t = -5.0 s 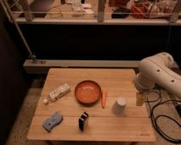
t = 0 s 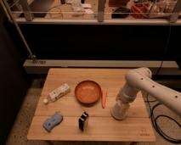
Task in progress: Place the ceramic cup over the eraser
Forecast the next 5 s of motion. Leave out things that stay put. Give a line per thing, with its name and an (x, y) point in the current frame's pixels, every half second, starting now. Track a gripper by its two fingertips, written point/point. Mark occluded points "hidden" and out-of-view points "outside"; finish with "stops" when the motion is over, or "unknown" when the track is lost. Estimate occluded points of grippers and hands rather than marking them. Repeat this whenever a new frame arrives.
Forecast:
white ceramic cup: (119, 111) (115, 111) (112, 111) (108, 111) (105, 111) (101, 110) (98, 110) (96, 110) (113, 108) (118, 105) (111, 97)
robot's right gripper: (119, 107)/(118, 104) (119, 106)/(117, 102) (118, 104)/(116, 100) (115, 103)/(113, 100) (109, 103)/(106, 100) (103, 106)/(101, 102) (98, 108)/(95, 104) (95, 107)/(94, 106) (114, 105)/(113, 104) (119, 101)/(118, 100) (113, 94)/(111, 92)

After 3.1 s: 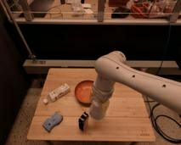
white ceramic cup: (97, 110) (99, 110) (114, 108) (116, 103) (110, 98) (102, 100) (93, 104) (86, 107) (82, 111) (81, 114) (81, 116)
robot's right gripper: (97, 108)/(94, 105) (96, 107)/(95, 105) (116, 104)/(115, 103) (117, 99)/(116, 98) (112, 94)/(110, 92) (102, 96)/(101, 95) (92, 101)/(91, 100) (86, 105)/(85, 104) (82, 107)/(81, 106) (79, 110)/(78, 109) (78, 113)/(77, 112)

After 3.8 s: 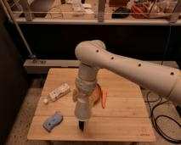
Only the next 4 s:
white ceramic cup: (83, 109) (81, 113) (81, 115) (81, 117) (81, 119) (81, 120) (82, 121) (83, 121) (85, 122)
robot's right gripper: (82, 106)/(80, 105) (80, 109)/(79, 109) (79, 112)/(78, 111) (79, 114)/(78, 113) (79, 116)/(78, 115) (79, 117)/(78, 116) (82, 118)/(77, 116) (86, 121)/(75, 115) (91, 122)/(73, 113)

